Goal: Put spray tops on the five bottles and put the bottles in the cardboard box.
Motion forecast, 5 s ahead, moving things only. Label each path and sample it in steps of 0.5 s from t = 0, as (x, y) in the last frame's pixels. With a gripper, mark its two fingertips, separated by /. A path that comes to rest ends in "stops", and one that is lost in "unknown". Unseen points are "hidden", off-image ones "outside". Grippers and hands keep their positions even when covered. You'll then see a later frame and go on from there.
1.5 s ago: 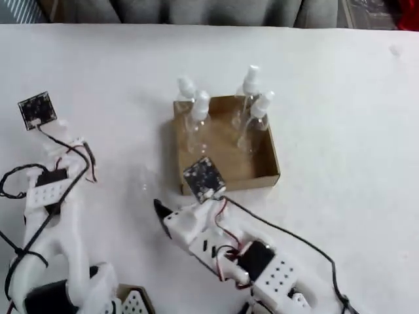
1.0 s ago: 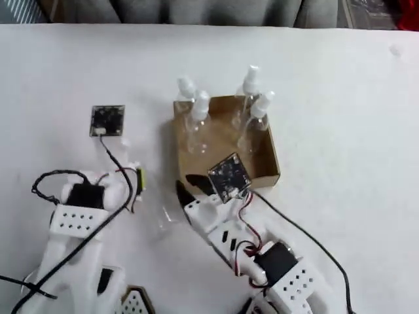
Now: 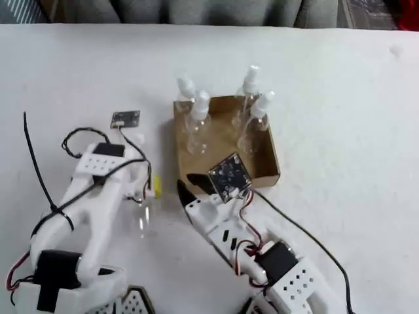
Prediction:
clear plastic bottle: (142, 210) (138, 210) (134, 211) (133, 211) (125, 205) (116, 198) (115, 194) (115, 192) (115, 192) (110, 186) (106, 172)
left gripper: (124, 190)/(159, 195) (122, 189)/(161, 193) (120, 189)/(164, 191) (120, 192)/(162, 196) (112, 186)/(150, 189) (103, 179)/(137, 181) (101, 176)/(136, 178) (101, 176)/(136, 178) (101, 176)/(136, 178) (96, 170)/(131, 172) (89, 158)/(124, 156)
right gripper: (178, 179)/(187, 175) (183, 188)/(192, 183) (188, 196)/(196, 191) (189, 198)/(197, 193) (188, 219)/(199, 210) (189, 241)/(203, 227) (195, 240)/(210, 226) (191, 238)/(207, 224) (190, 233)/(205, 221) (188, 223)/(199, 215) (190, 196)/(205, 190)

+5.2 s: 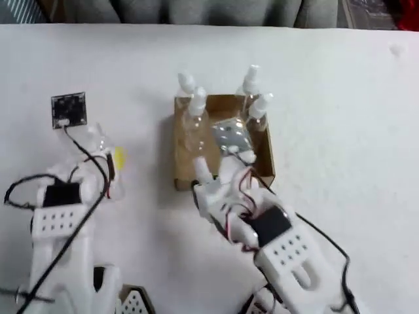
clear plastic bottle: (106, 166) (108, 162) (109, 158) (109, 157) (110, 157) (117, 158) (128, 160) (138, 162) stops
white spray top: (204, 175) (204, 167) (205, 159) (202, 151) (188, 124) (171, 91) (154, 62) (137, 33) (129, 47) (121, 62) (119, 76)
left gripper: (86, 152)/(121, 148) (89, 148)/(125, 146) (92, 145)/(129, 144) (93, 143)/(130, 143) (95, 142)/(130, 141) (103, 143)/(138, 141) (114, 144)/(149, 143) (125, 145)/(161, 145) stops
right gripper: (194, 181)/(211, 177) (194, 172)/(213, 168) (194, 163)/(215, 160) (189, 153)/(211, 148) (173, 127)/(197, 119) (155, 94)/(180, 86) (139, 65)/(163, 57) (123, 36)/(147, 28) (115, 51)/(138, 42) (106, 66)/(129, 56) (105, 80)/(127, 71)

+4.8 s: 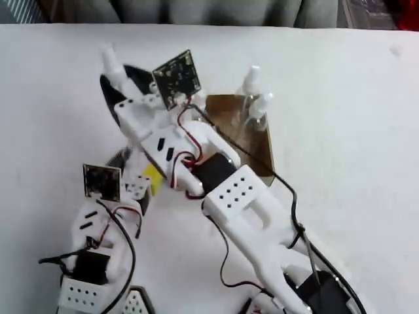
clear plastic bottle: (138, 162) (138, 162) (138, 162) (138, 162) (138, 162) (138, 162) (137, 161) (134, 161) (130, 160) (127, 157) (133, 160)
white spray top: (116, 71) (124, 85) (133, 99) (139, 112) (138, 120) (136, 128) (133, 134) (122, 134) (111, 133) (99, 128) (102, 125)
left gripper: (127, 147)/(162, 148) (127, 147)/(162, 148) (127, 147)/(162, 148) (127, 147)/(162, 148) (127, 147)/(162, 148) (127, 147)/(162, 148) (126, 147)/(160, 148) (121, 147)/(153, 145) (115, 147)/(145, 142) (110, 144)/(139, 137) (117, 144)/(146, 138)
right gripper: (101, 75)/(123, 65) (110, 88)/(132, 79) (118, 102)/(141, 94) (128, 115)/(151, 107) (144, 127)/(167, 117) (159, 139)/(183, 126) (171, 152)/(194, 139) (169, 174)/(186, 165) (167, 197)/(178, 191) (158, 210)/(165, 205) (146, 210)/(152, 205)

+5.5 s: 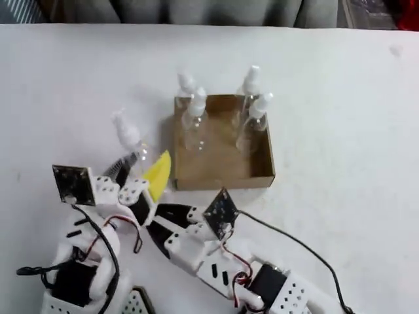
clear plastic bottle: (149, 173) (146, 178) (148, 179) (151, 180) (150, 178) (147, 172) (147, 164) (152, 161) (149, 160) (179, 160) (184, 151)
white spray top: (127, 131) (133, 140) (136, 141) (138, 143) (133, 149) (127, 148) (125, 140) (130, 139) (130, 137) (155, 142) (163, 129)
left gripper: (136, 152)/(168, 150) (134, 162)/(168, 163) (136, 162)/(171, 164) (139, 163)/(174, 165) (137, 161)/(172, 163) (132, 157)/(167, 156) (131, 150)/(164, 146) (135, 147)/(170, 142) (132, 145)/(170, 138) (157, 148)/(200, 147) (165, 137)/(205, 138)
right gripper: (143, 212)/(149, 205) (145, 213)/(151, 206) (147, 210)/(153, 204) (148, 207)/(154, 201) (146, 202)/(152, 196) (161, 191)/(167, 186) (209, 168)/(214, 165) (259, 159)/(265, 156) (294, 184)/(302, 179) (285, 198)/(289, 190) (285, 198)/(289, 190)

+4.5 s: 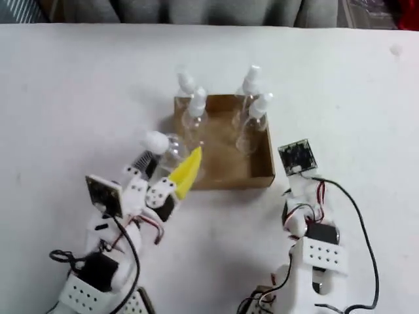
clear plastic bottle: (179, 160) (184, 151) (188, 143) (186, 145) (184, 147) (182, 148) (183, 151) (185, 155) (185, 157) stops
white spray top: (155, 142) (163, 129) (170, 115) (173, 115) (173, 117) (173, 119) (176, 122) (185, 132) (187, 136) (186, 139) (185, 141)
clear bottle with spray top: (253, 126) (253, 126) (253, 126) (253, 126) (252, 128) (251, 130) (249, 132) stops
left gripper: (157, 148)/(200, 147) (165, 137)/(205, 138) (174, 126)/(209, 129) (172, 129)/(206, 132) (170, 132)/(204, 134) (168, 132)/(202, 134) (169, 135)/(202, 139) (173, 137)/(210, 148) (168, 139)/(210, 153) (162, 141)/(208, 157) (156, 144)/(206, 162)

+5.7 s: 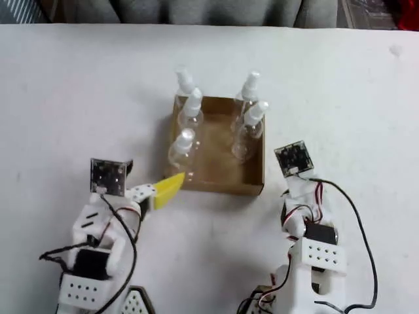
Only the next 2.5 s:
left gripper: (132, 160)/(185, 173) (127, 181)/(179, 190) (122, 188)/(172, 199) (122, 192)/(132, 192) (121, 201)/(130, 203) (121, 204)/(130, 207)
right gripper: (284, 199)/(289, 191) (289, 194)/(296, 188) (276, 205)/(282, 200) (261, 213)/(266, 207) (261, 215)/(266, 209) (261, 217)/(266, 210)

